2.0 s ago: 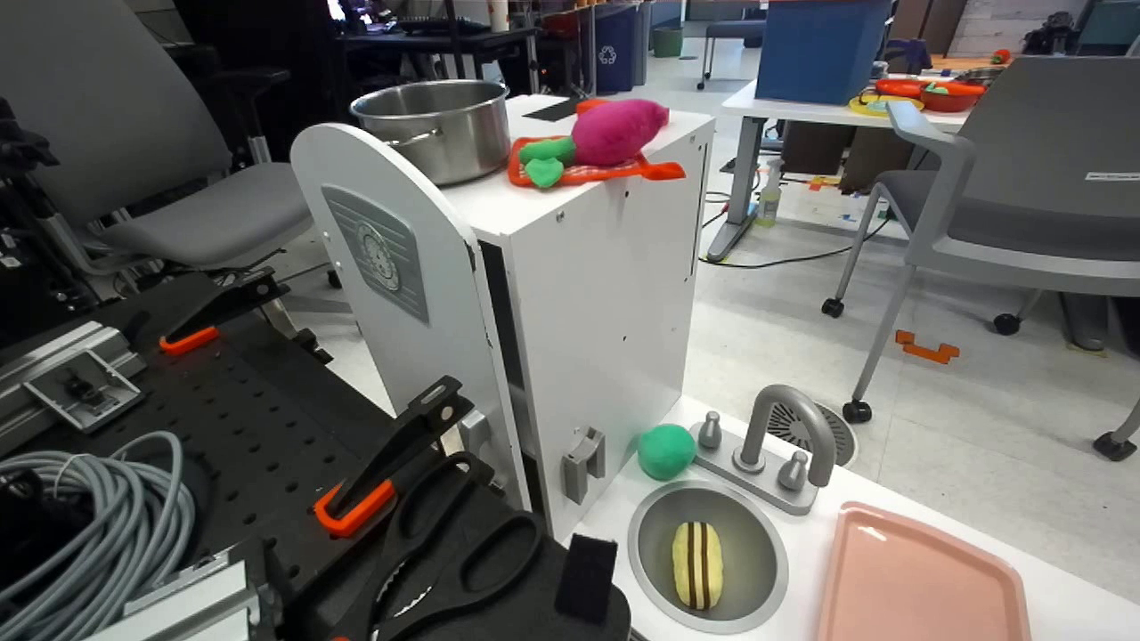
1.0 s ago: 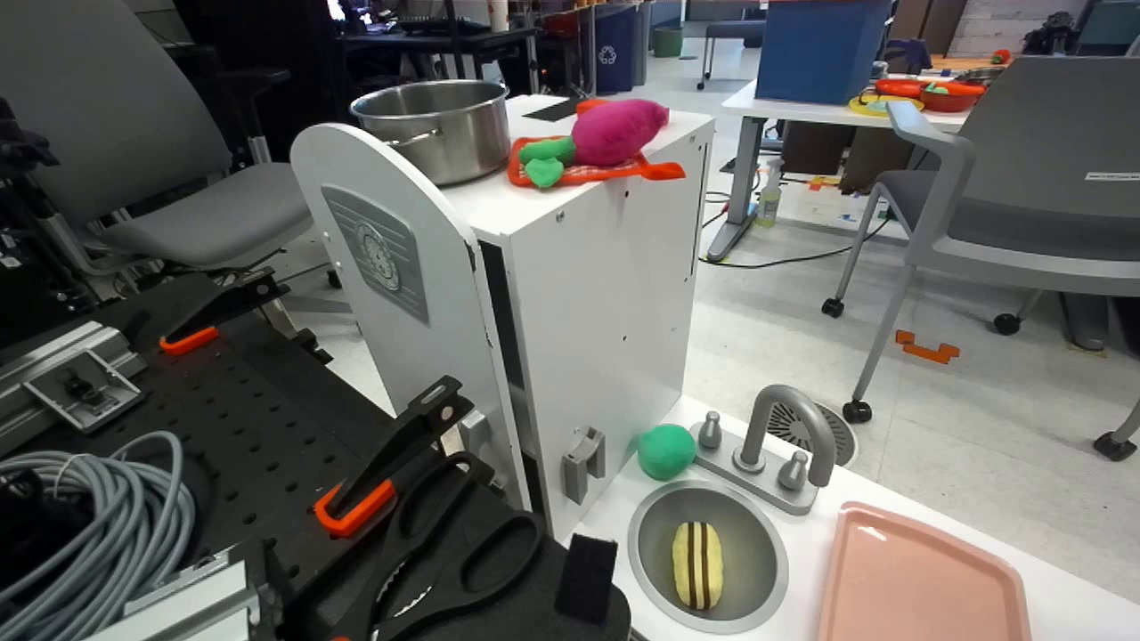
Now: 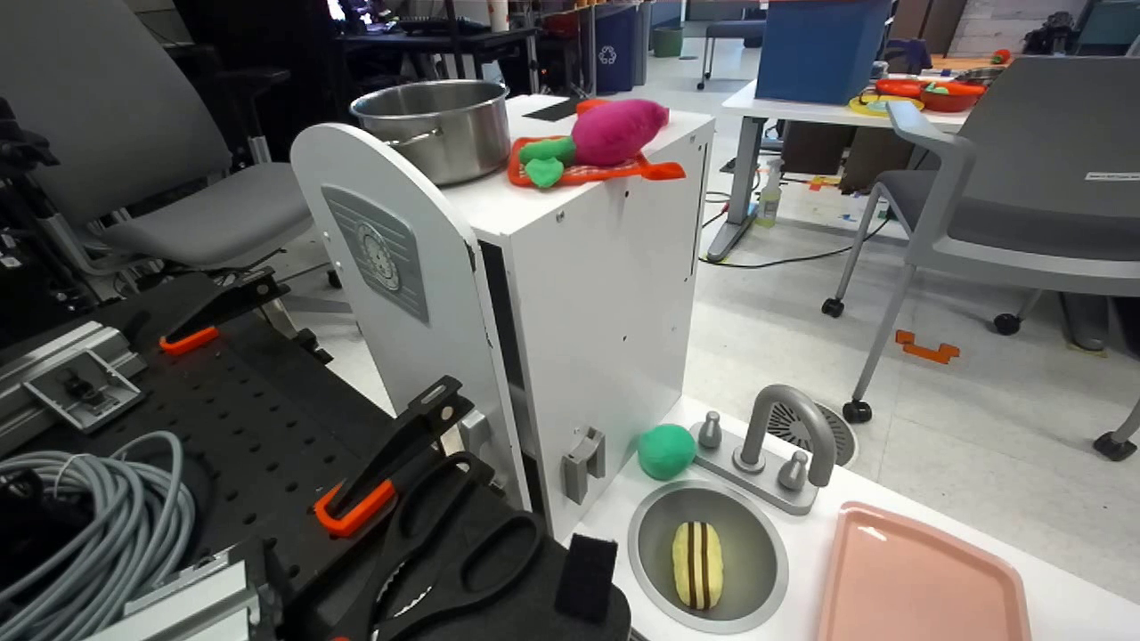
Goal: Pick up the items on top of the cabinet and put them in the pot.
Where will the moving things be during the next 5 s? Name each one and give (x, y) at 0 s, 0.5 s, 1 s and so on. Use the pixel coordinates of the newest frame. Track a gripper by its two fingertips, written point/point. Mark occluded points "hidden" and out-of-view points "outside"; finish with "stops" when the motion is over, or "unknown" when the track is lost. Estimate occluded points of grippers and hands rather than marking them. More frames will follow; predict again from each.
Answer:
pink plush radish with green leaves: (600, 139) (600, 139) (600, 139) (600, 139) (600, 139) (600, 139) (600, 139) (597, 142) (600, 139) (597, 114) (563, 46)
gripper: outside (644, 39)/(604, 39) (626, 61)/(586, 52) (640, 71)/(597, 60) (663, 81)/(617, 66) (662, 99)/(617, 81) (648, 118)/(605, 98) (628, 145)/(604, 131) (619, 140)/(614, 137) (618, 115)/(614, 113) (580, 44)/(576, 44)

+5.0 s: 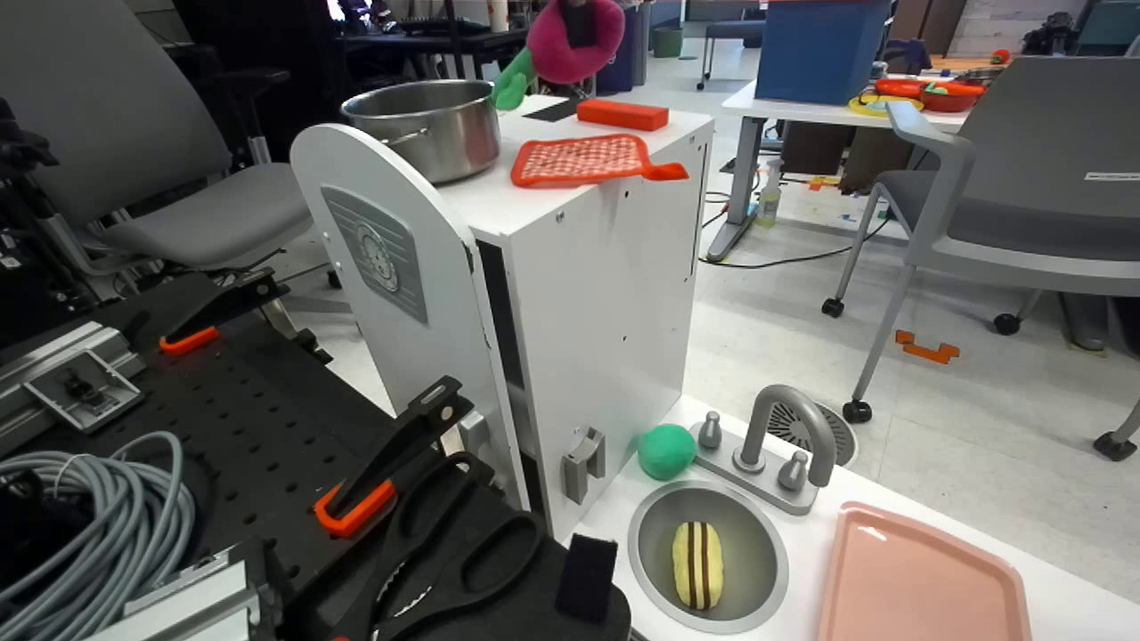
pink plush radish with green leaves: (563, 46) (489, 17) (447, 9) (415, 21) (400, 52) (419, 98) stops
gripper: (580, 44)/(576, 44) outside outside (439, 7)/(433, 6) (431, 30)/(402, 25) (445, 14)/(385, 7) outside outside (620, 8)/outside (669, 47)/(613, 30) (694, 123)/(640, 97)

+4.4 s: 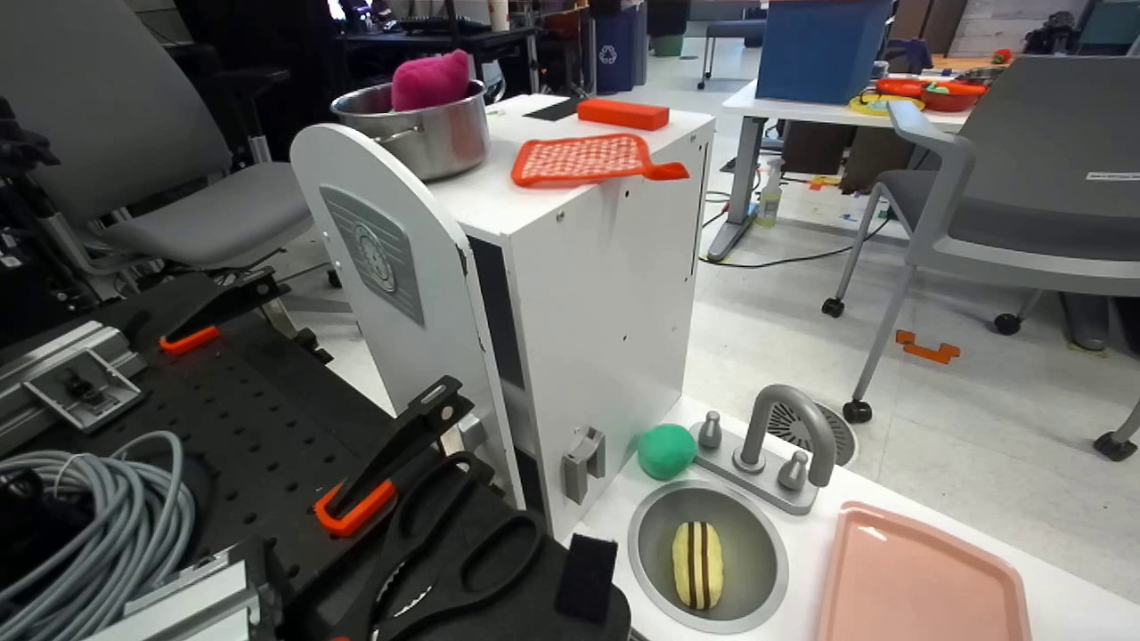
gripper: (662, 35)/(607, 20) (690, 111)/(634, 87) (728, 144)/(689, 108) (714, 164)/(704, 125) (656, 133)/(660, 99) (661, 126)/(674, 92) (655, 136)/(673, 101) (630, 156)/(652, 118) (639, 168)/(664, 129) (650, 186)/(675, 147) (658, 200)/(670, 180)

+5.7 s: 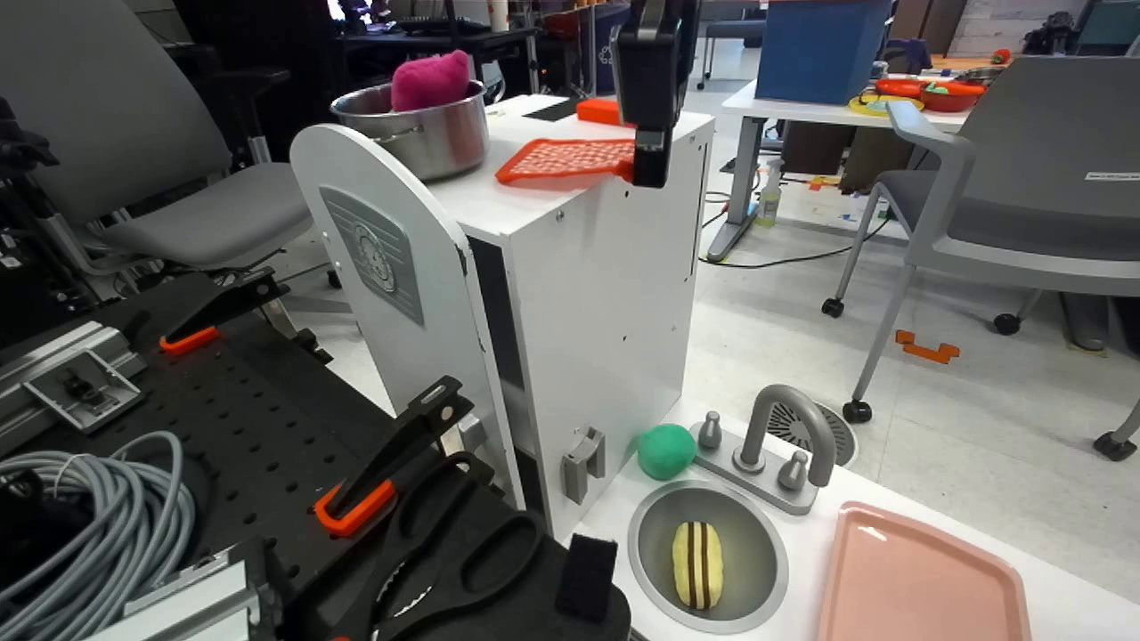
red checkered pot holder: (572, 160) (568, 138) (565, 116) (542, 95) (484, 52) (432, 8) (394, 10) (370, 30) (367, 51) (384, 59) (400, 58)
gripper: (648, 184)/(648, 184) (647, 156)/(647, 156) (663, 63)/(663, 62) (625, 18)/(624, 18) outside outside outside outside outside outside outside

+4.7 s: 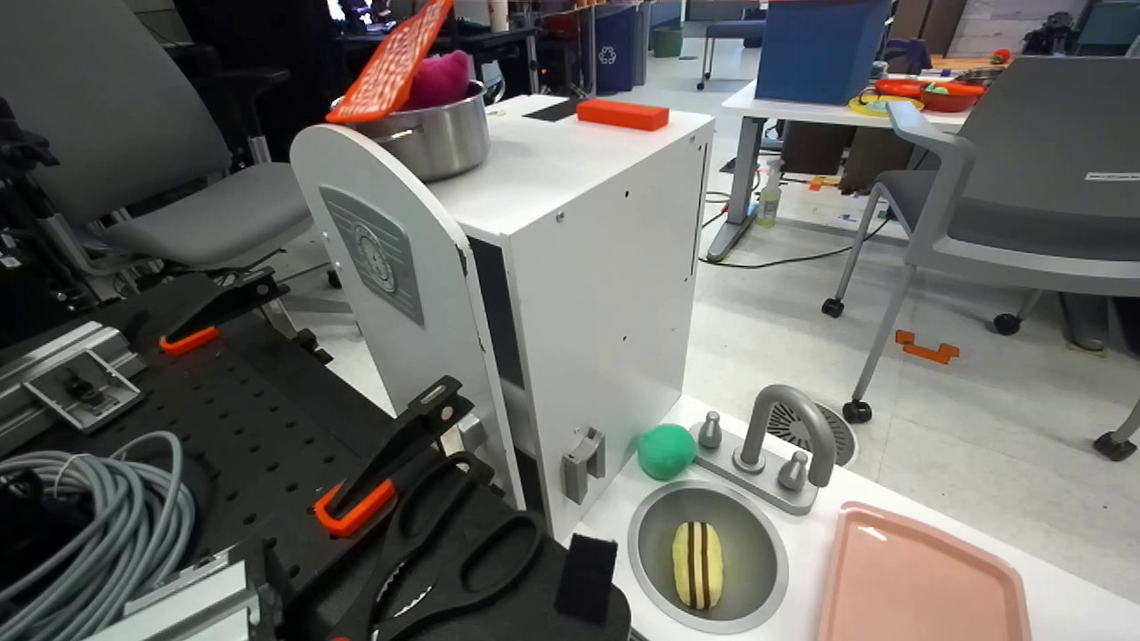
red checkered pot holder: (394, 61) (403, 58) (408, 73) (419, 103) stops
gripper: outside outside outside outside outside outside outside outside outside outside outside/(651, 1)

